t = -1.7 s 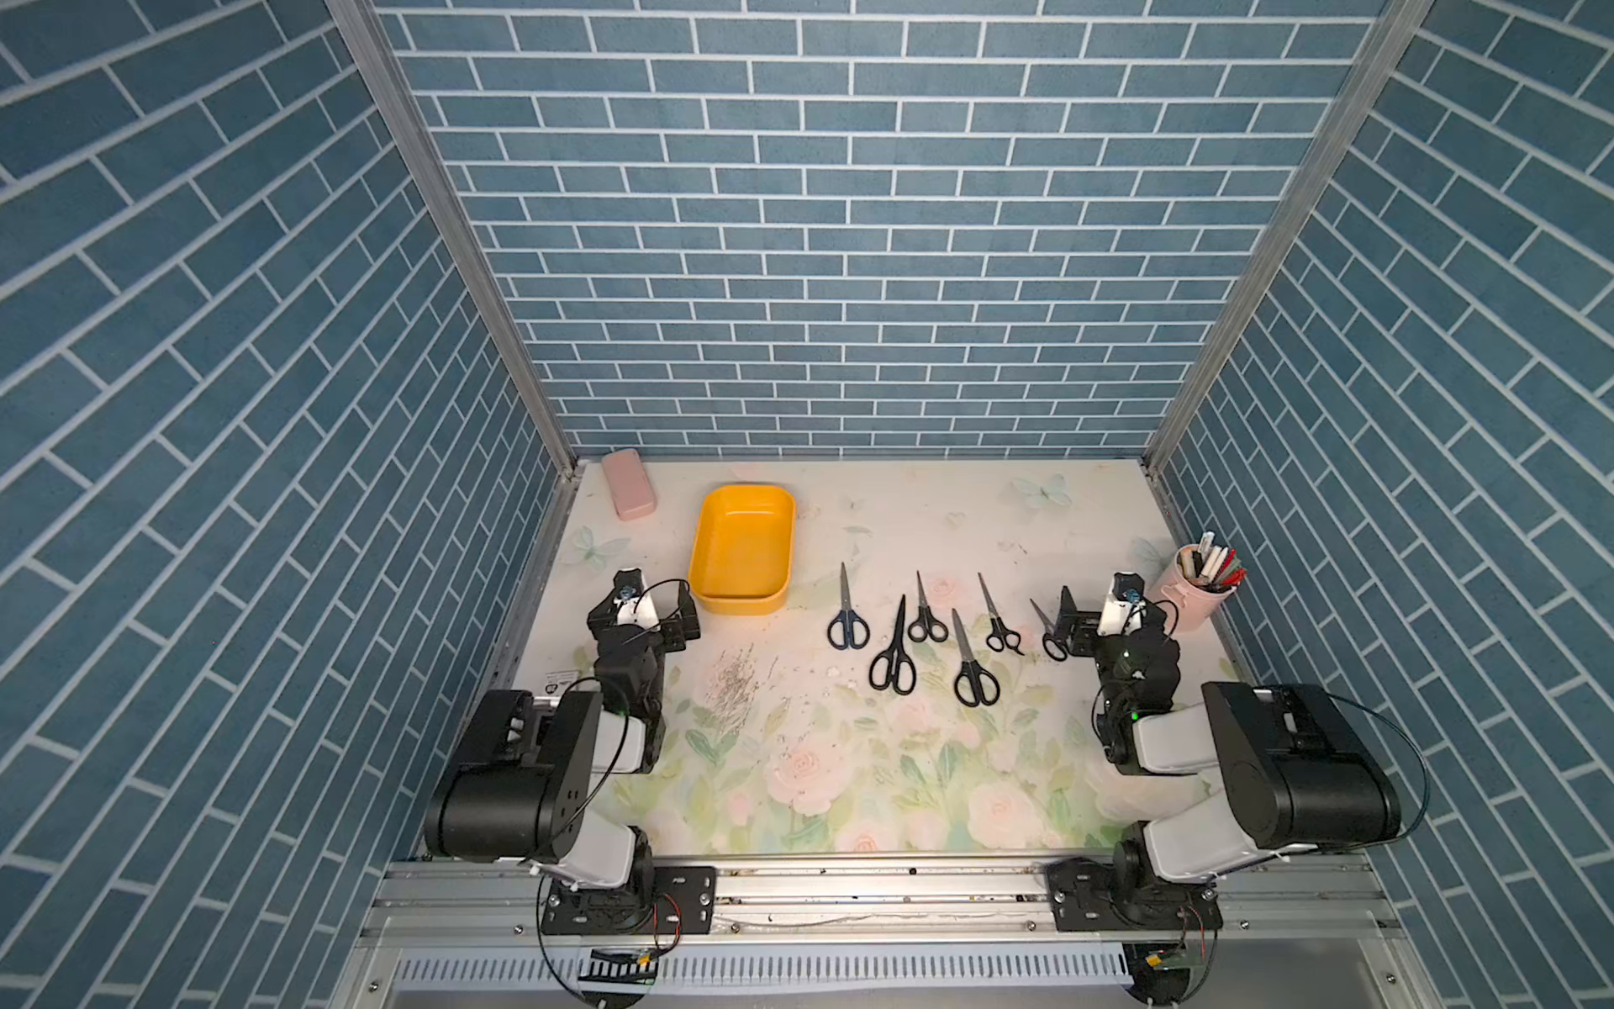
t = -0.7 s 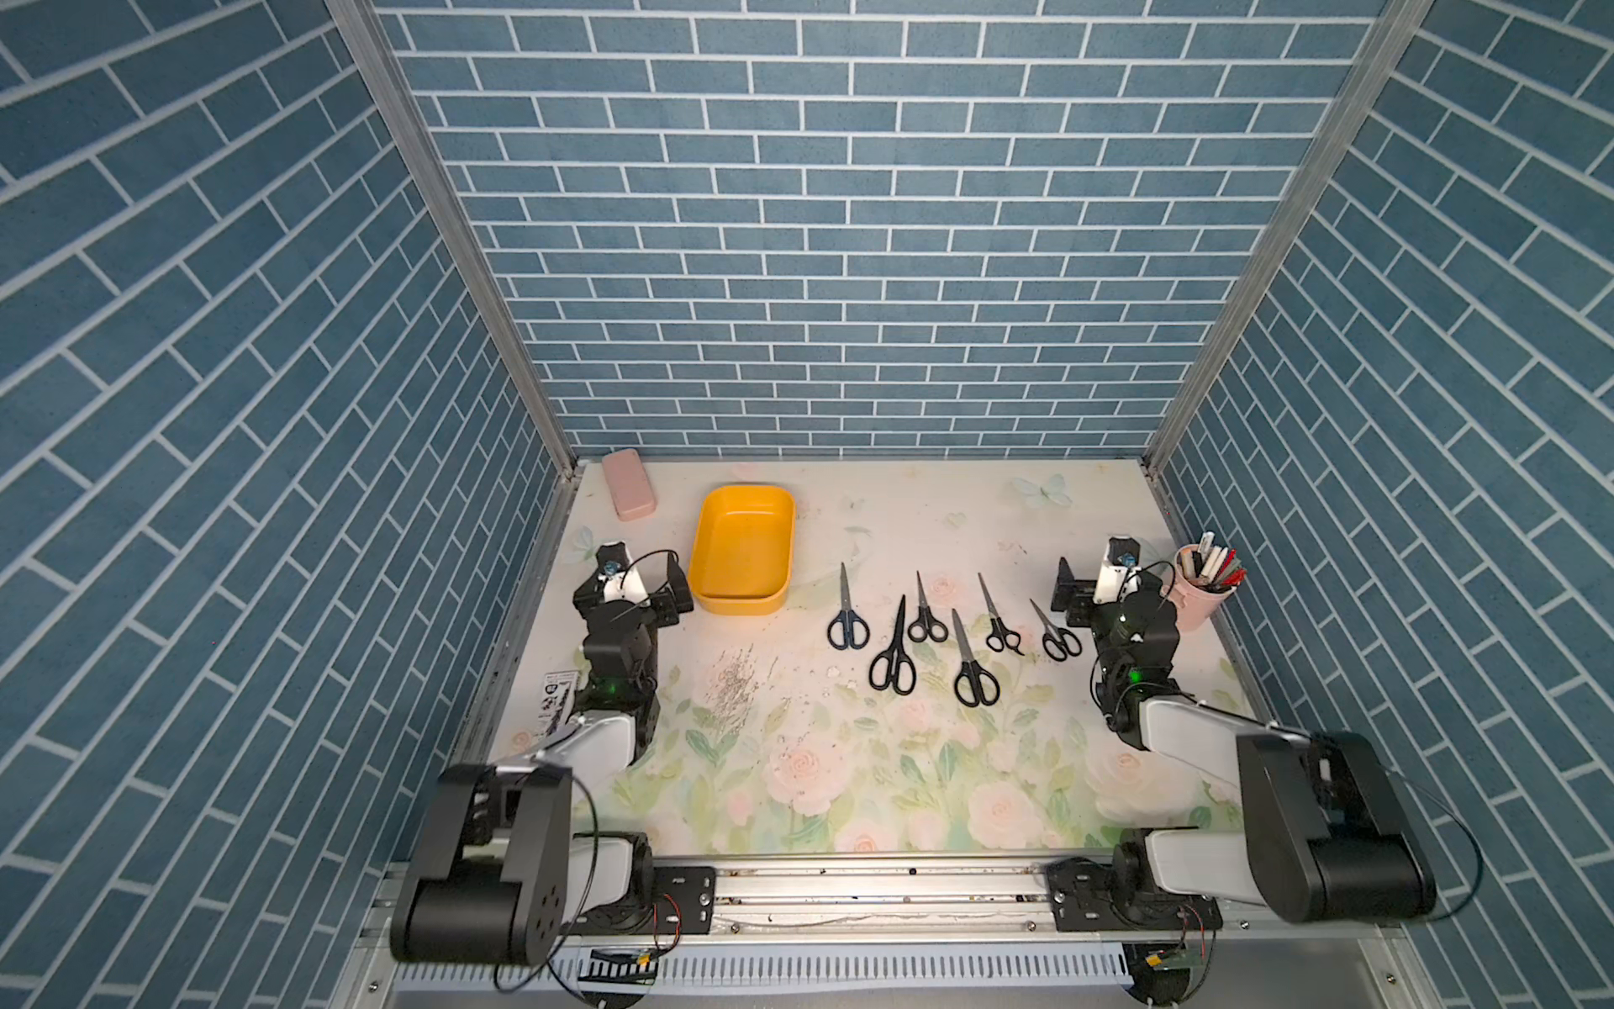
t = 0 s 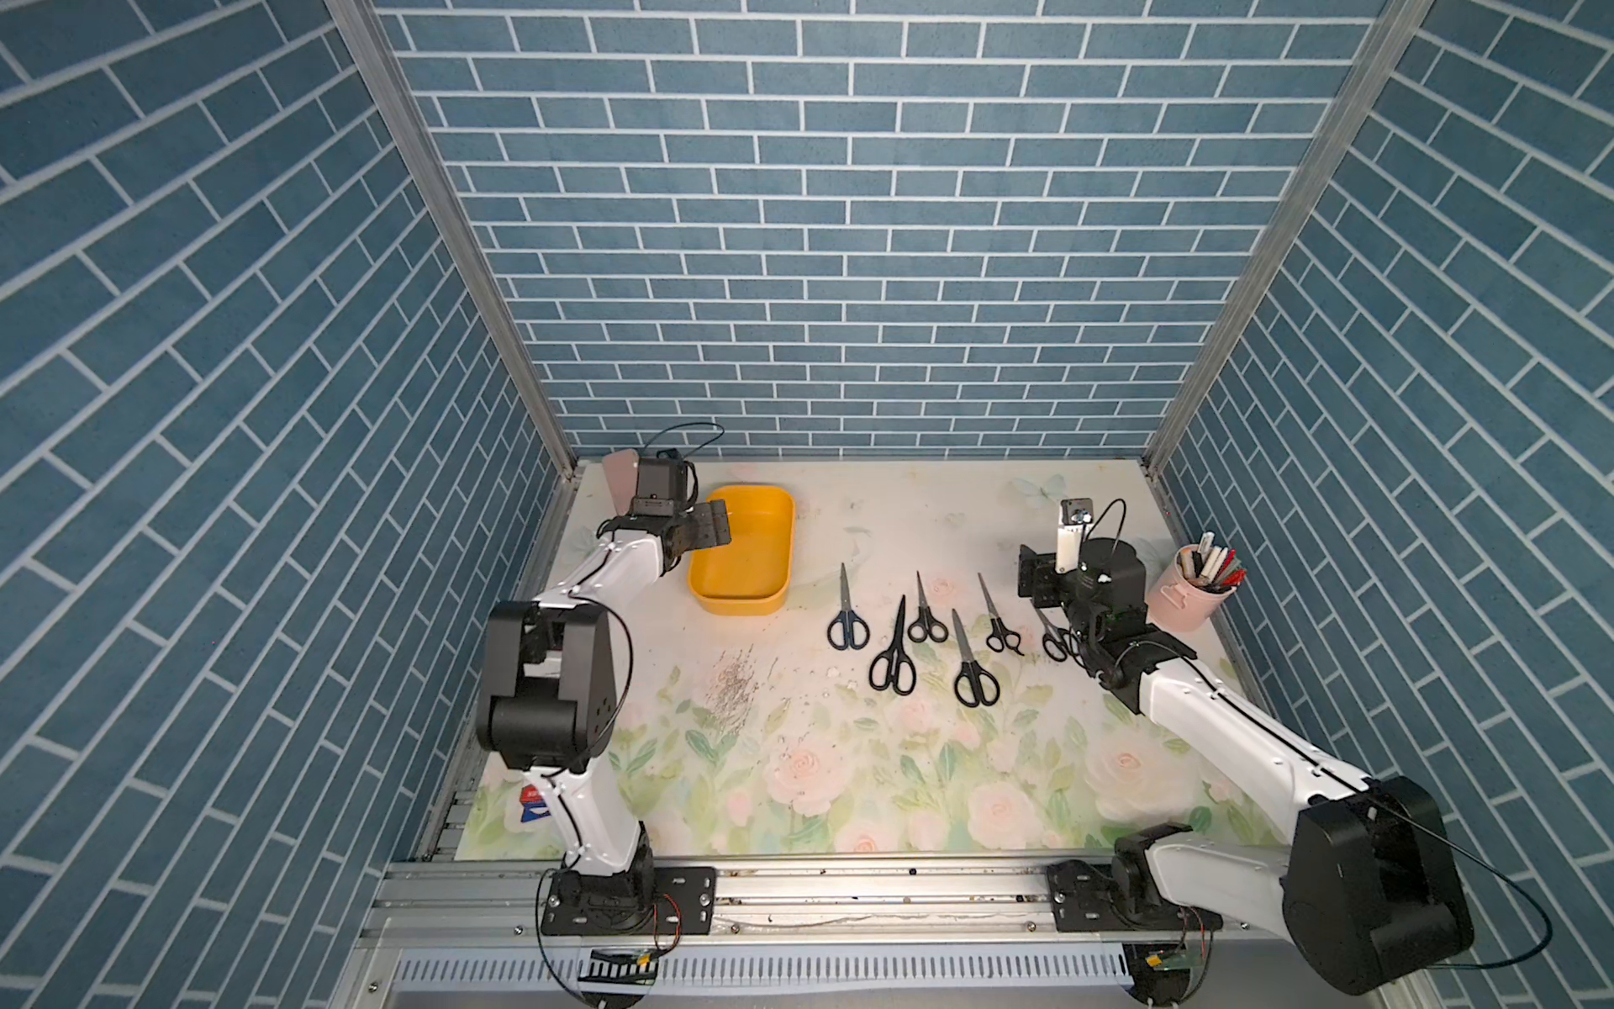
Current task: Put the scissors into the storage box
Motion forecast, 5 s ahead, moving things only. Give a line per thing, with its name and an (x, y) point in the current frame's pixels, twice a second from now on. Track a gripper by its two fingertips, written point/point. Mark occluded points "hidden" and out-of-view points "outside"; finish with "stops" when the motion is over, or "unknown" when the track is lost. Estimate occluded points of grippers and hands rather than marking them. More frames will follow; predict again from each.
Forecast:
yellow storage box: (744, 547) (745, 551) (746, 555) (739, 610) (767, 651) stops
left gripper: (689, 522)/(724, 520) (697, 532)/(721, 531) (706, 542)/(719, 542) (691, 600)/(706, 600) (716, 643)/(731, 643) (719, 641)/(734, 641) (716, 641)/(739, 638) (711, 608)/(746, 603) (760, 590)/(806, 608) (797, 595)/(846, 627) (827, 615)/(873, 656)
right gripper: (1024, 552)/(1089, 555) (1026, 556)/(1091, 559) (1029, 560)/(1092, 563) (1032, 563)/(1094, 565) (1019, 568)/(1082, 570) (1014, 568)/(1077, 570) (1009, 573)/(1072, 573) (999, 573)/(1052, 573) (979, 637)/(1016, 636) (966, 671)/(995, 668) (958, 684)/(986, 681)

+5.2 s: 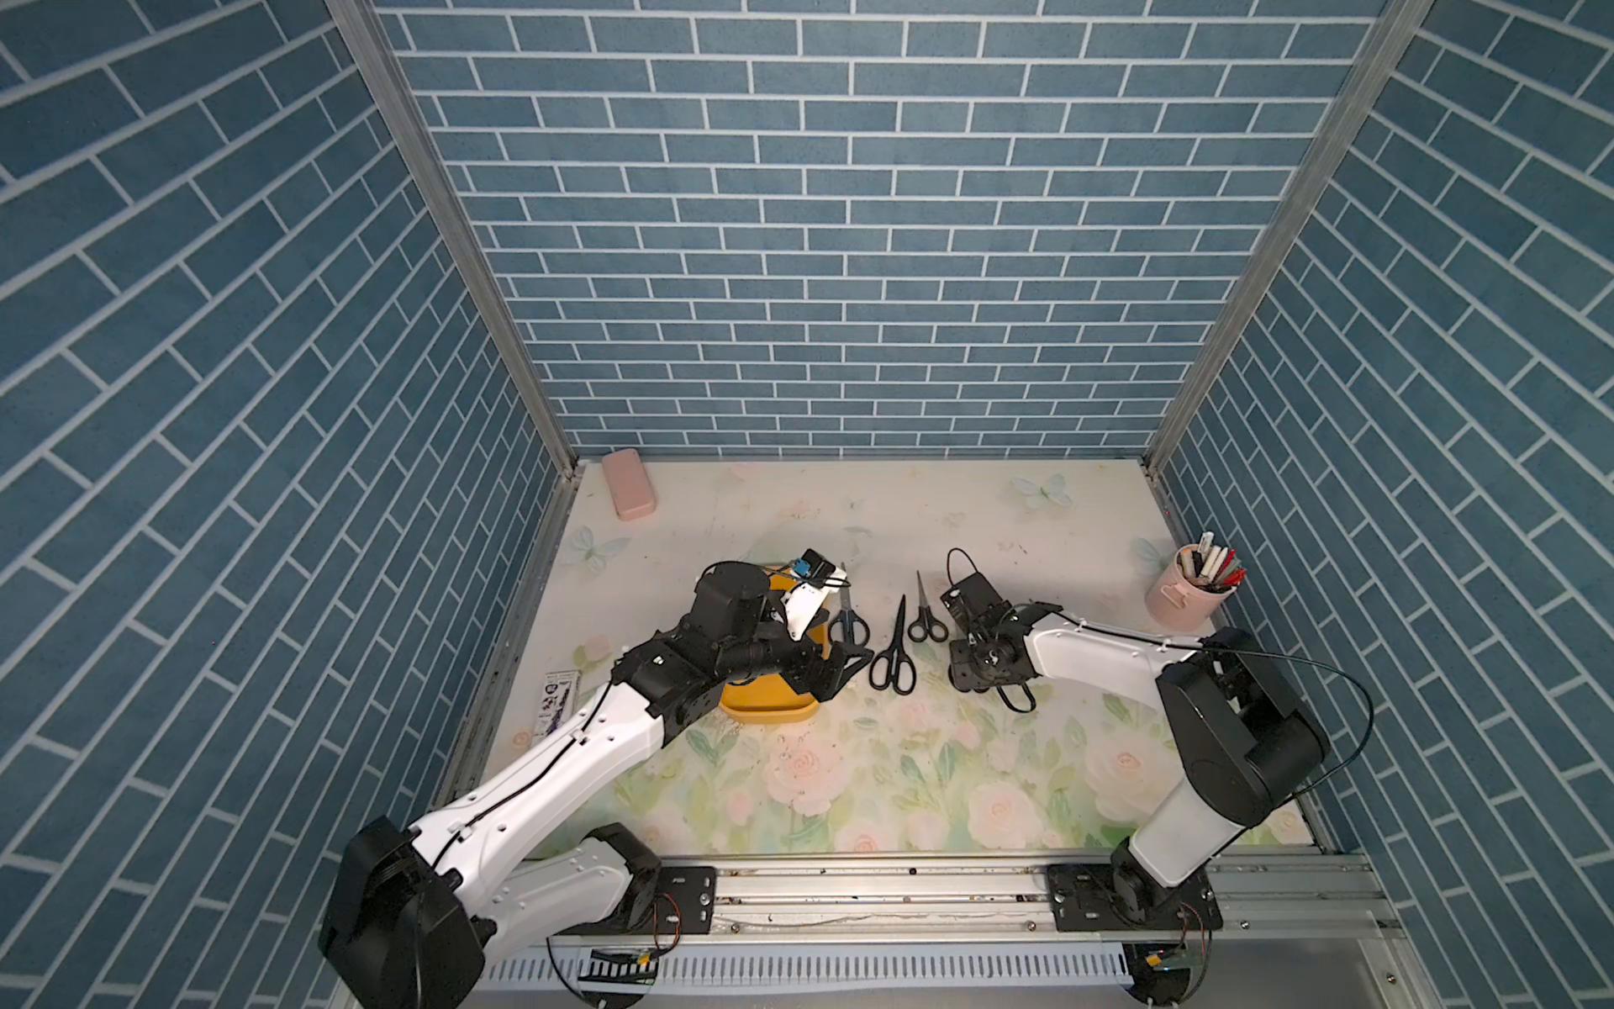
large black-handled steel scissors: hidden hidden hidden hidden hidden (787, 621) hidden hidden hidden (757, 663) (757, 663)
left gripper: (827, 615)/(873, 656) (825, 618)/(868, 656) (815, 618)/(860, 653) (792, 618)/(842, 641) (714, 603)/(774, 600) (635, 605)/(699, 600) (628, 605)/(694, 600) (662, 598)/(725, 600) (695, 590)/(757, 600) (729, 583)/(789, 600) (765, 604)/(818, 626)
right gripper: (956, 681)/(984, 679) (953, 681)/(978, 679) (953, 681)/(968, 679) (951, 679)/(963, 676) (923, 641)/(936, 638) (787, 656)/(799, 653) (759, 674)/(774, 671) (810, 658)/(830, 656) (860, 643)/(885, 641) (910, 628)/(941, 626) (887, 666)/(917, 663)

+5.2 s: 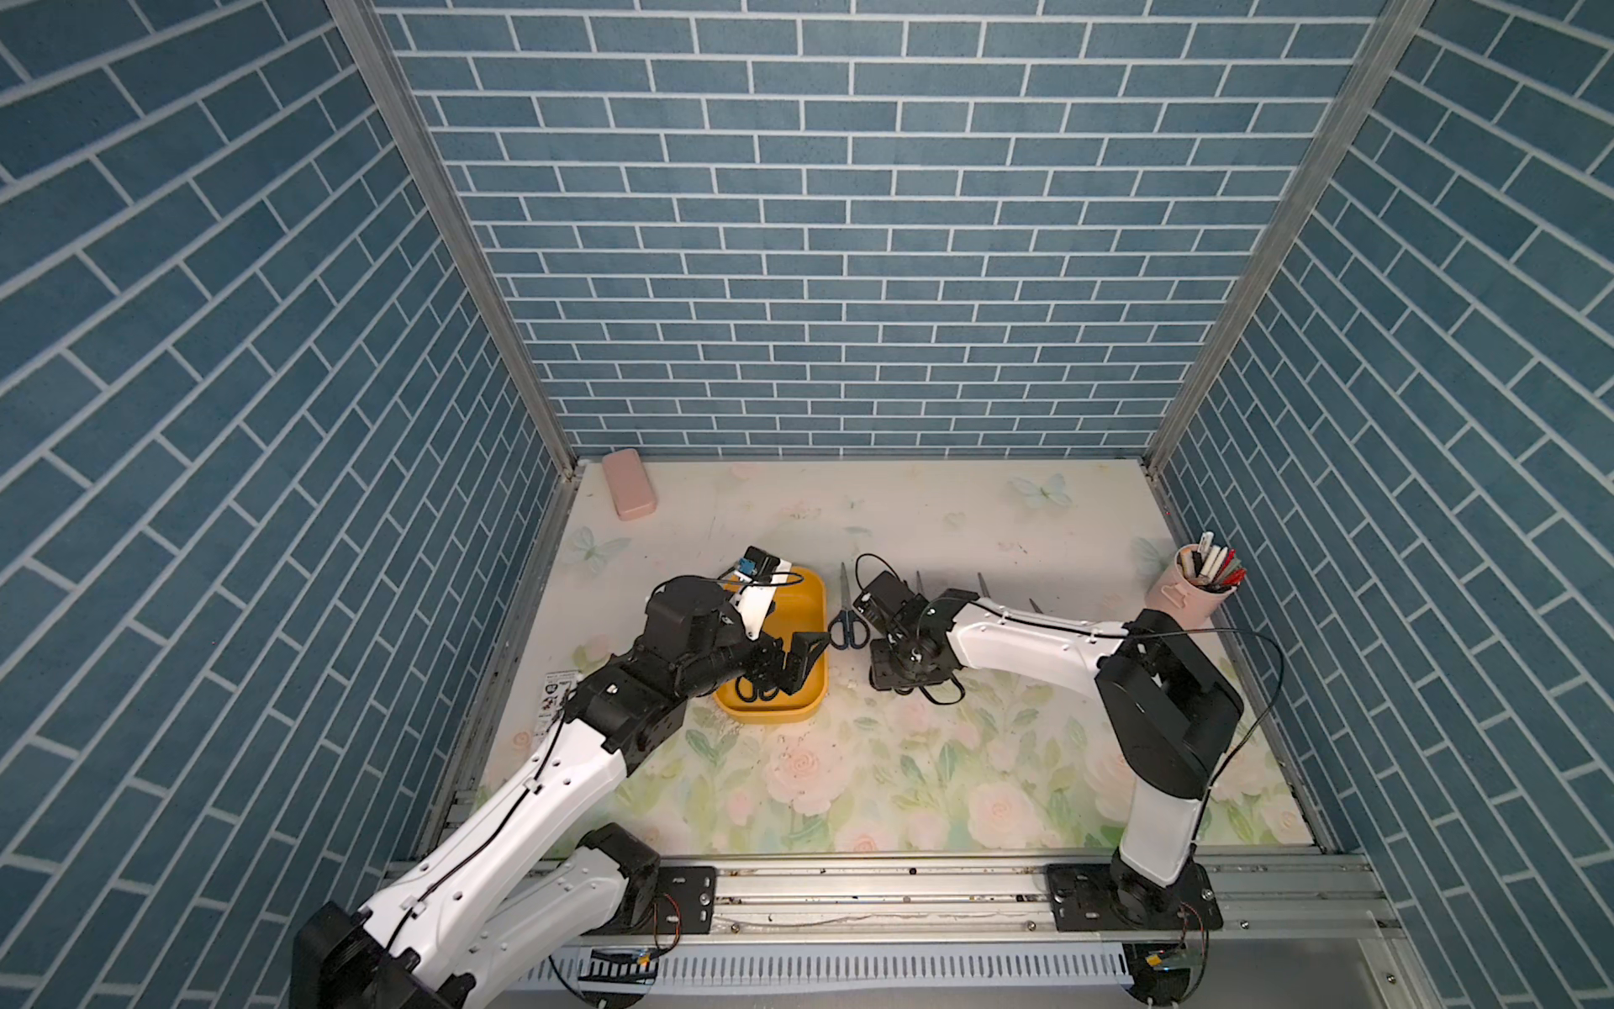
large all-black scissors: (893, 653) hidden hidden hidden hidden hidden (812, 626) (784, 648) stops
left gripper: (779, 613)/(830, 636) (779, 615)/(830, 641) (779, 615)/(830, 641) (779, 614)/(830, 639) (775, 610)/(825, 634) (739, 606)/(793, 621) (683, 603)/(744, 605) (668, 605)/(729, 605) (656, 603)/(716, 600) (681, 585)/(743, 586) (763, 572)/(823, 595)
right gripper: (878, 681)/(908, 679) (878, 684)/(903, 681) (879, 684)/(897, 681) (885, 687)/(898, 685) (893, 682)/(906, 680) (868, 670)/(880, 668) (822, 661)/(835, 658) (787, 684)/(799, 681) (767, 668)/(797, 666) (830, 633)/(860, 630) (923, 602)/(953, 600)

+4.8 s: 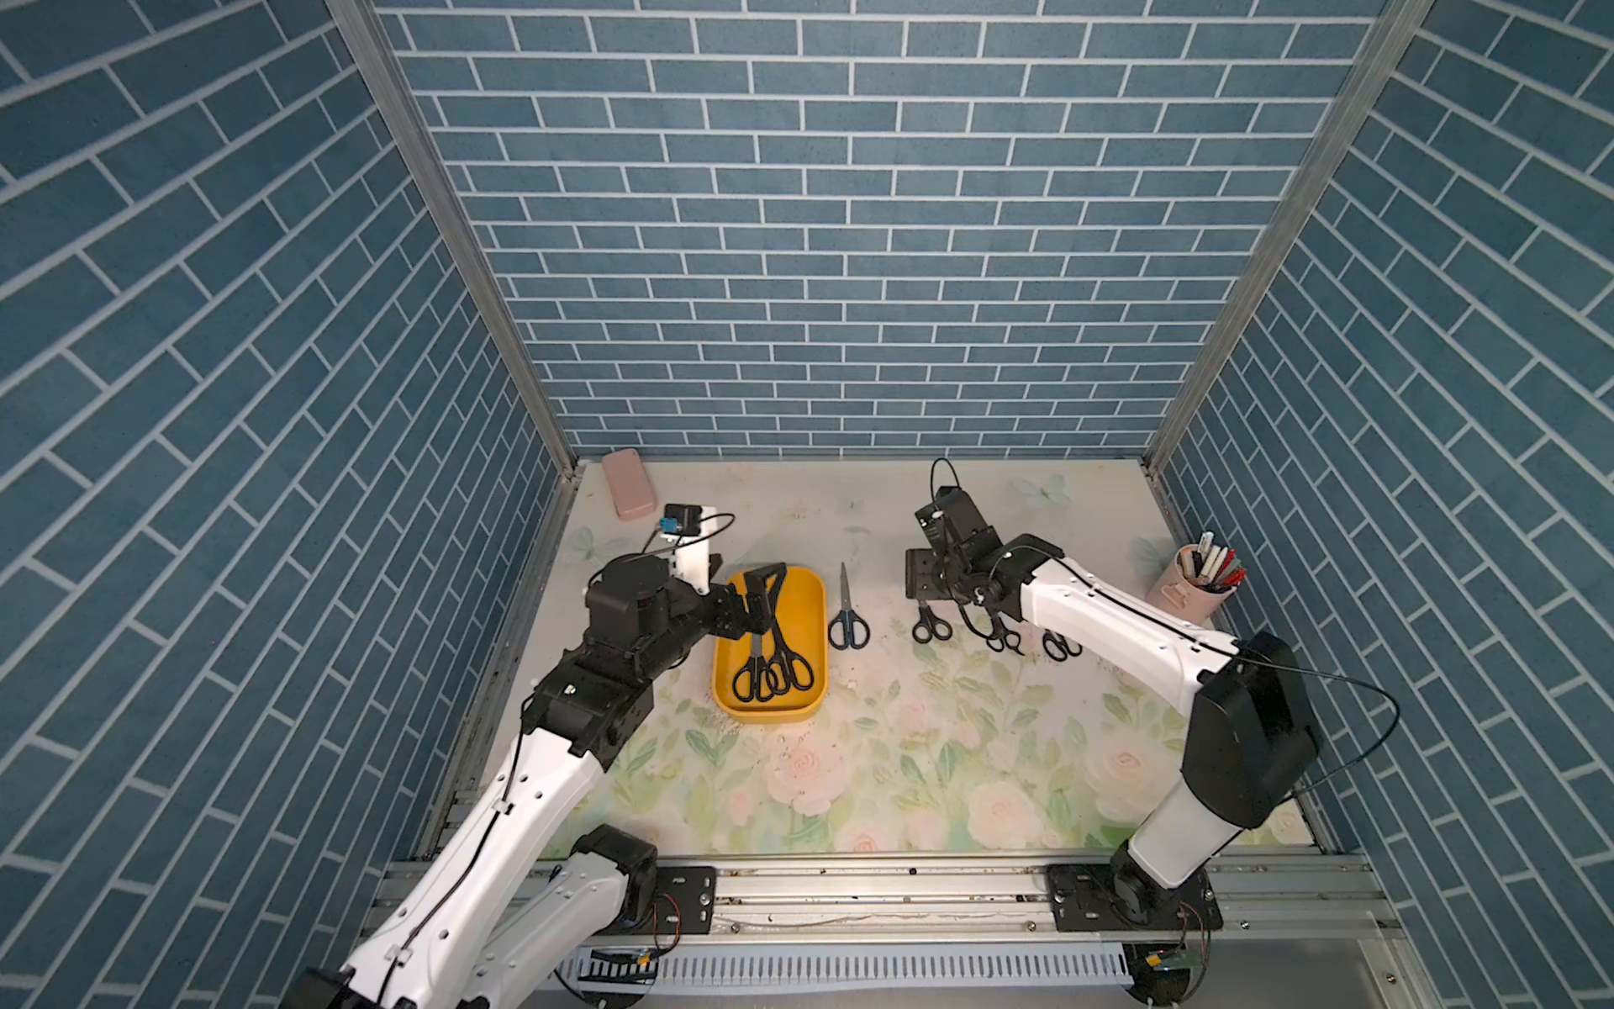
left gripper: (719, 557)/(784, 568) (830, 593)/(880, 636) (835, 613)/(878, 651) (835, 613)/(878, 651) (835, 612)/(878, 649) (835, 608)/(878, 643) (830, 605)/(875, 638) (801, 596)/(851, 617) (741, 595)/(796, 602) (686, 597)/(746, 595) (656, 600)/(718, 598)
right gripper: (913, 590)/(943, 588) (938, 621)/(968, 618) (925, 623)/(953, 621) (916, 628)/(944, 625) (913, 633)/(937, 630) (918, 638)/(933, 636) (918, 638)/(931, 636) (920, 638)/(933, 636) (881, 638)/(893, 636) (833, 654)/(846, 652) (790, 676)/(803, 674)

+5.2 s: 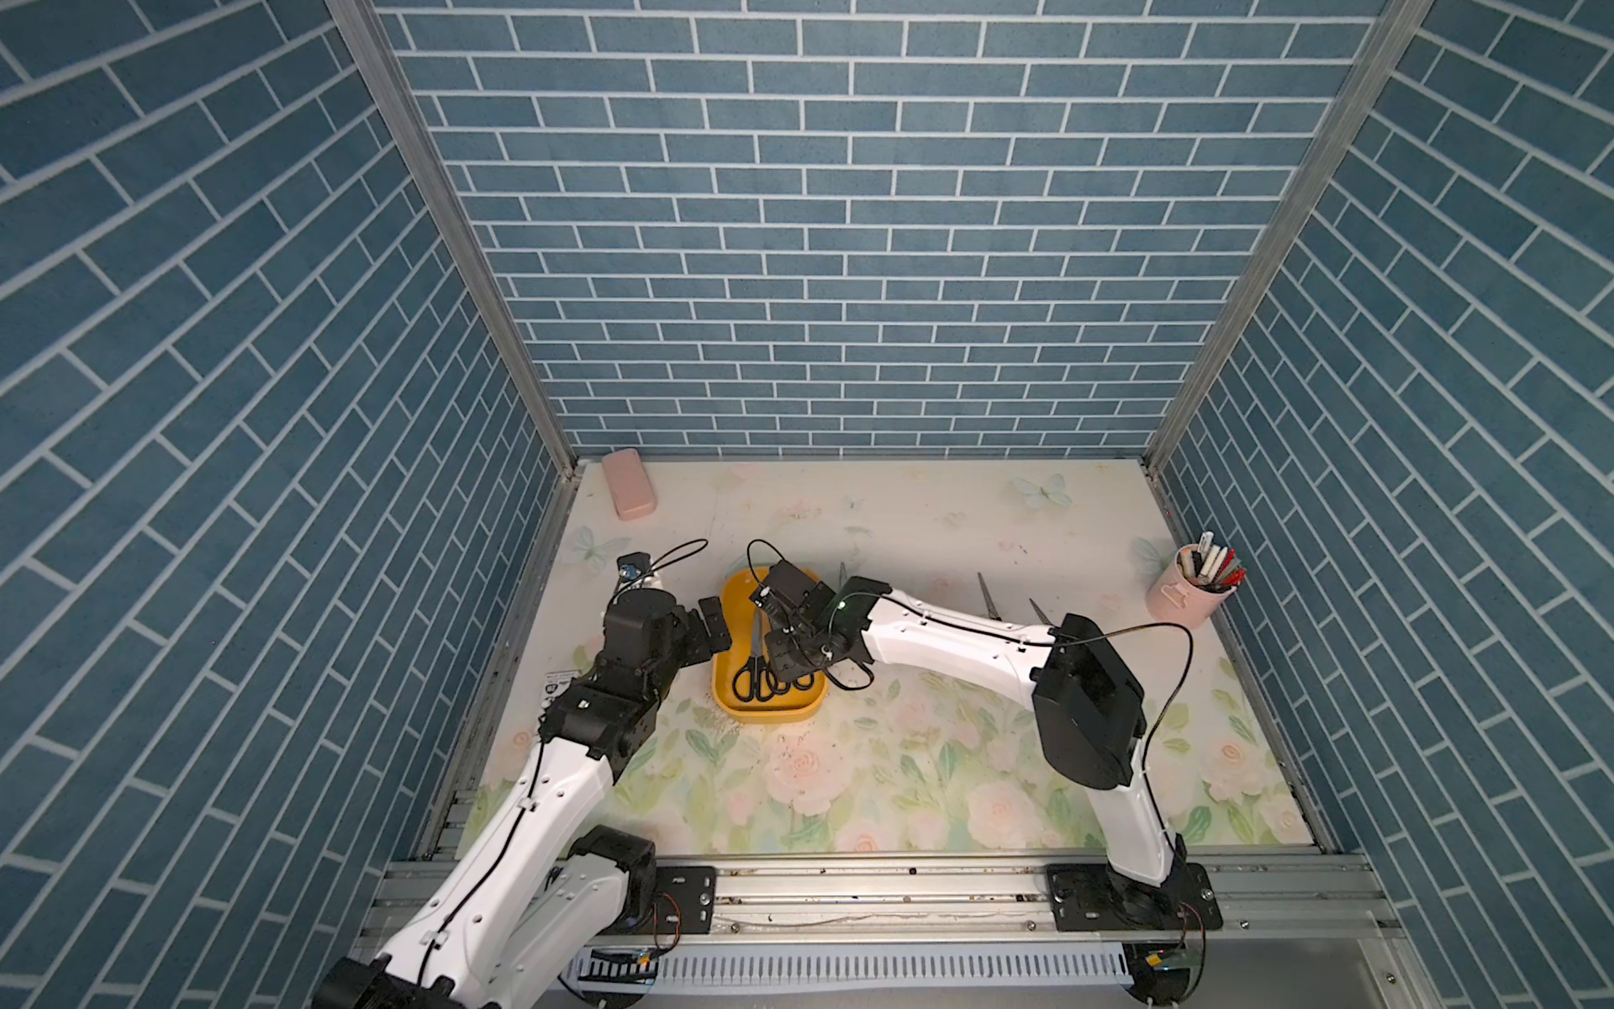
left gripper: (656, 600)/(716, 598) (636, 598)/(696, 589) (693, 601)/(748, 593) (825, 603)/(869, 602) (881, 605)/(920, 607) (863, 615)/(895, 615) (850, 628)/(883, 631) (845, 636)/(877, 636) stops
right gripper: (782, 671)/(794, 668) (766, 671)/(791, 668) (825, 660)/(856, 659) (943, 643)/(975, 645) (975, 645)/(1005, 649) (991, 656)/(1021, 661) stops

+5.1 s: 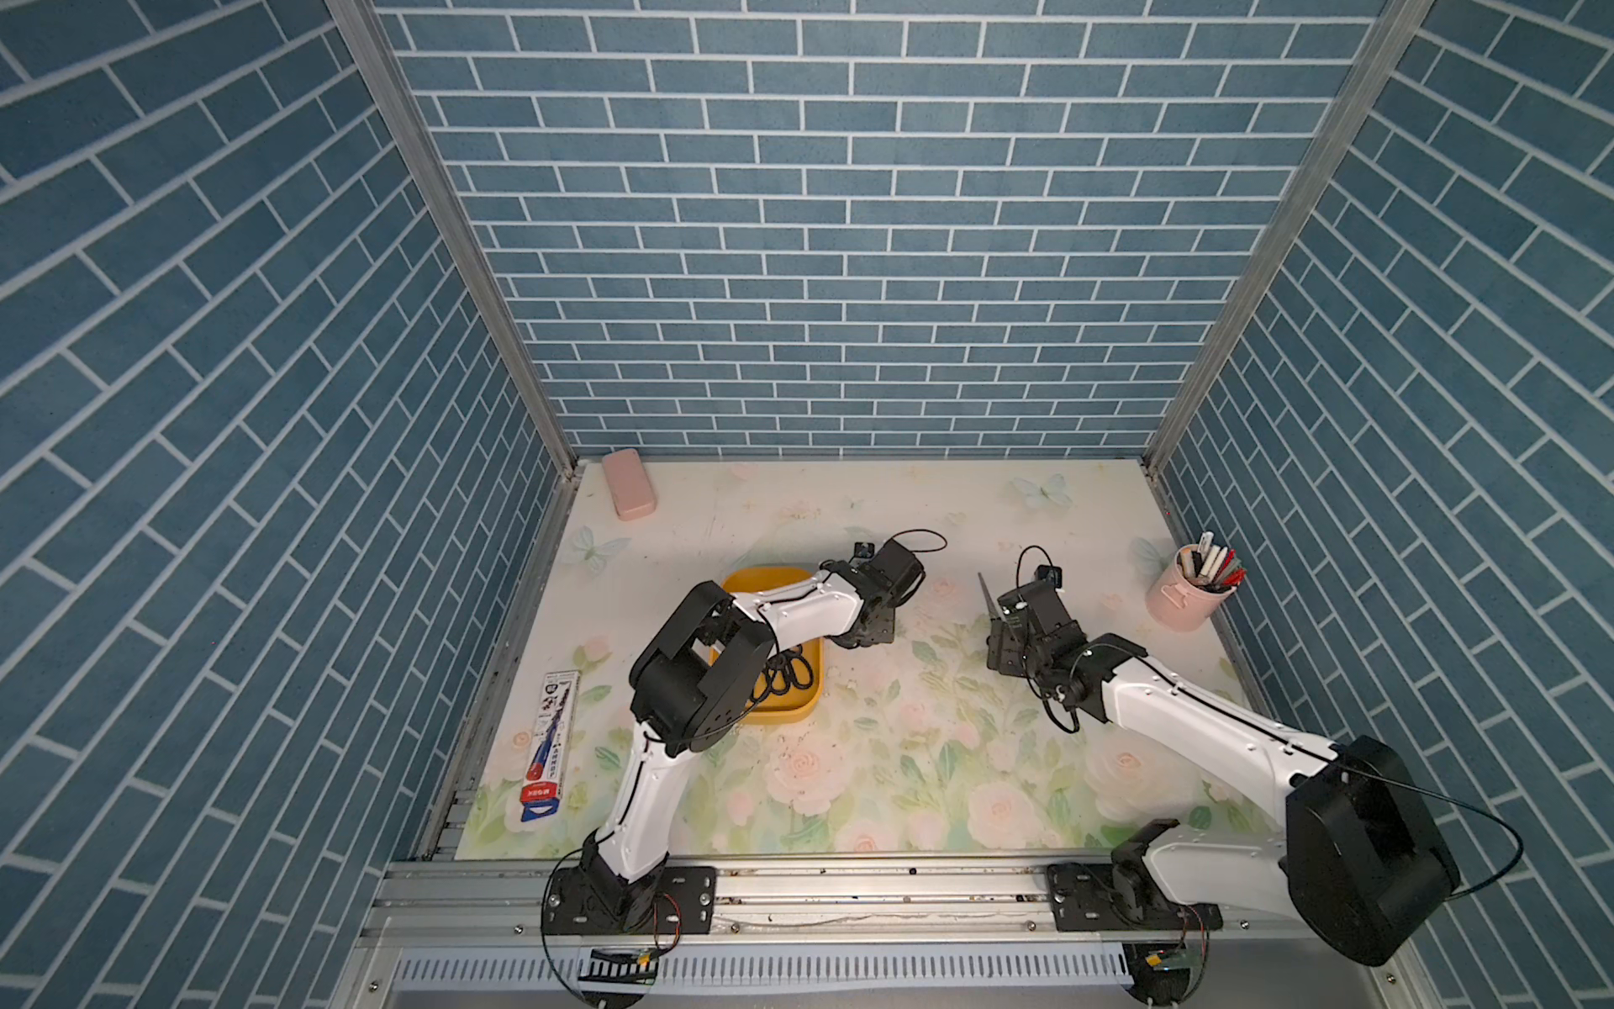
blue-handled scissors: (847, 615) (850, 608) (843, 592) hidden hidden (760, 652) stops
left gripper: (852, 636)/(868, 636) (855, 628)/(870, 628) (852, 608)/(867, 608) (804, 629)/(820, 629) (767, 667)/(783, 667) (763, 681)/(784, 681) (762, 665)/(800, 666) (810, 629)/(844, 634) (879, 639)/(905, 644) stops

